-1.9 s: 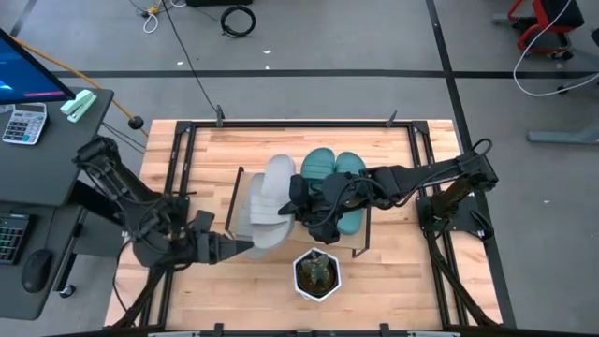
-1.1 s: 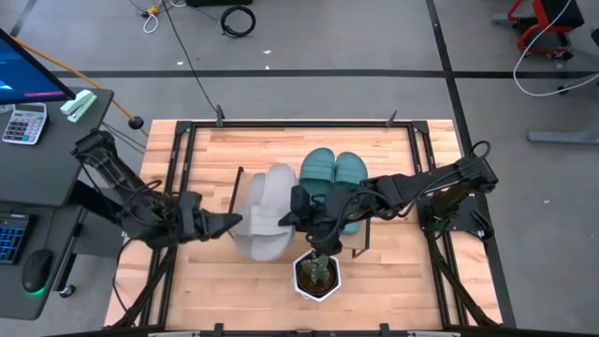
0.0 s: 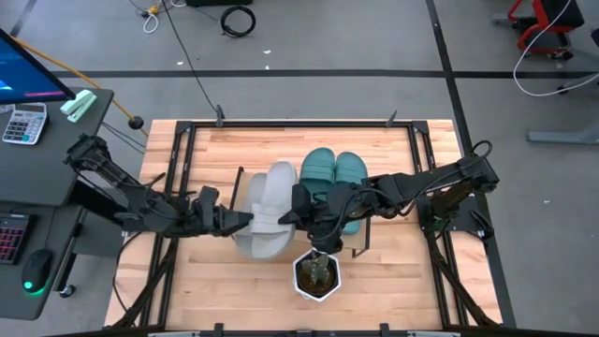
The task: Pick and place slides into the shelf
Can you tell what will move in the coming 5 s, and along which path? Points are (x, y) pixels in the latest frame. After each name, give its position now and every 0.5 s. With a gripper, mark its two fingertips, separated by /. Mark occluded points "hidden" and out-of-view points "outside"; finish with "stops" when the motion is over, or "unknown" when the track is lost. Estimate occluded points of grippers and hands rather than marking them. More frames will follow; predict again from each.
light grey slide sandal: (275, 211) (273, 208) (274, 201) (275, 195) (272, 194) (269, 195) (266, 196) (275, 209) (279, 221) (278, 229) (280, 222)
robot's left gripper: (257, 217)/(255, 214) (258, 217)/(256, 213) (263, 205)/(262, 202) (263, 199)/(263, 198) (261, 195)/(261, 194) (255, 197)/(255, 197) (253, 201)/(253, 201) (267, 219)/(267, 218) (263, 220)/(264, 220) (264, 231)/(266, 231) (266, 225)/(269, 225)
robot's right gripper: (282, 224)/(279, 221) (281, 223)/(278, 219) (281, 220)/(278, 217) (281, 216)/(277, 211) (282, 203)/(275, 189) (302, 184)/(295, 167) (344, 171)/(341, 150) (347, 164)/(345, 145) (347, 163)/(345, 145) (346, 165)/(345, 148) (346, 167)/(344, 151)

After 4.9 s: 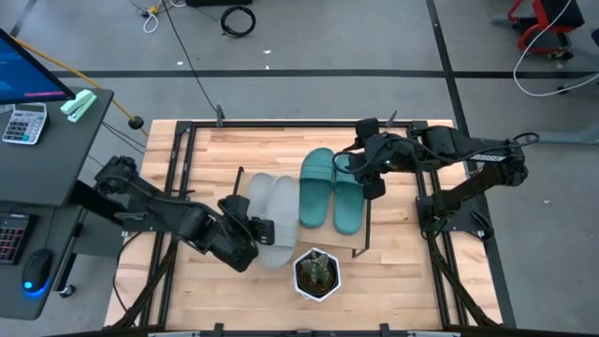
robot's left gripper: (265, 224)/(267, 224) (265, 226)/(267, 226) (271, 225)/(274, 225) (259, 232)/(262, 232) (250, 219)/(253, 220) (261, 224)/(264, 224) (264, 232)/(267, 232) (265, 237)/(268, 237) (267, 231)/(270, 231) (268, 232)/(273, 232) (265, 231)/(275, 232)

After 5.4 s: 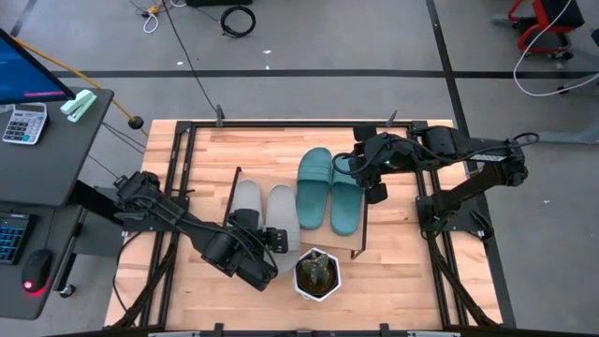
robot's left gripper: (263, 230)/(277, 230) (257, 219)/(271, 219) (257, 226)/(268, 227) (261, 203)/(274, 206) (277, 194)/(285, 201) (272, 198)/(278, 205) (274, 197)/(277, 206) stops
robot's right gripper: (346, 172)/(344, 159) (346, 172)/(344, 159) (344, 177)/(341, 163) (336, 182)/(333, 168) (313, 176)/(308, 166) (283, 175)/(279, 167) (276, 178)/(274, 172) (275, 186)/(274, 180) (276, 190)/(275, 184) (278, 192)/(277, 187) (281, 192)/(280, 191)

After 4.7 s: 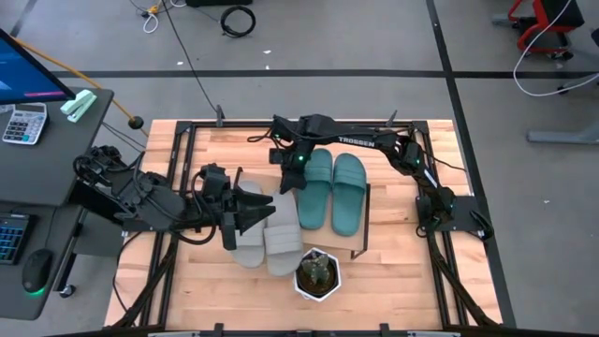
light grey slide sandal: (284, 230) (284, 229) (282, 226) (282, 219) stops
robot's left gripper: (272, 200)/(275, 209) (272, 200)/(275, 209) (272, 200)/(275, 209) (272, 202)/(274, 212) (271, 202)/(274, 212) (271, 202)/(274, 212) (271, 202)/(274, 212) (269, 201)/(273, 210) (244, 197)/(248, 201) (232, 192)/(234, 194) (232, 187)/(234, 189)
robot's right gripper: (282, 195)/(281, 192) (280, 190)/(280, 190) (279, 186)/(279, 186) (279, 178)/(279, 177) (279, 176)/(279, 173) (280, 179)/(280, 174) (273, 165)/(274, 156) (257, 170)/(257, 161) (297, 138)/(299, 129) (311, 139)/(316, 130) (319, 138)/(324, 129)

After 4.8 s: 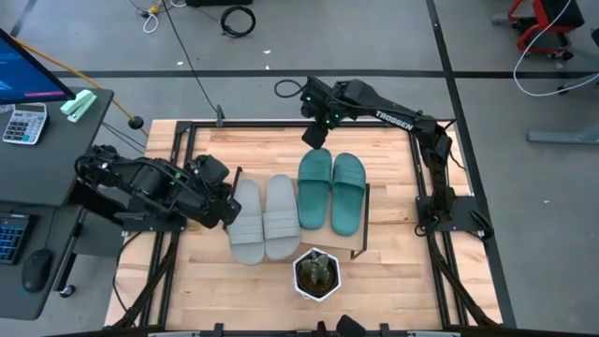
teal slide sandal: (348, 194) (348, 196) (348, 197) (348, 197) (349, 198) (349, 201) (349, 201) (349, 205) stops
robot's right gripper: (315, 131)/(321, 123) (320, 150)/(325, 142) (319, 152)/(323, 144) (337, 143)/(343, 135) (346, 152)/(352, 144) (345, 157)/(350, 149) (346, 146)/(353, 139) (348, 163)/(354, 155) (335, 150)/(341, 143) (321, 148)/(327, 141) (319, 154)/(325, 147)

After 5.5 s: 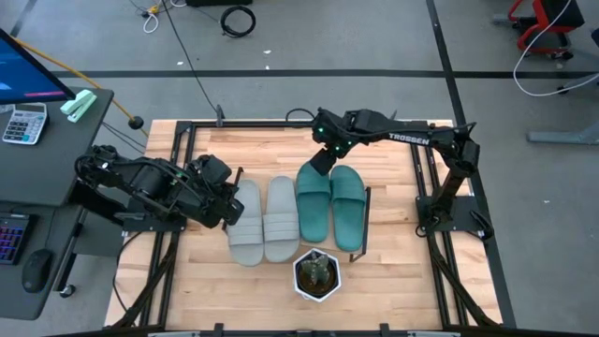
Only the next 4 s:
robot's left gripper: (237, 188)/(238, 189) (237, 188)/(238, 189) (238, 186)/(240, 187) (278, 195)/(278, 195) (314, 209)/(314, 209) (312, 187)/(312, 188) (283, 178)/(283, 179) (238, 177)/(238, 178) (211, 181)/(211, 181)
robot's right gripper: (322, 161)/(328, 156) (324, 165)/(329, 160) (328, 157)/(333, 151) (351, 153)/(352, 151) (377, 192)/(377, 192) (381, 202)/(381, 202) (390, 190)/(390, 190) (364, 179)/(364, 179) (347, 188)/(347, 188)

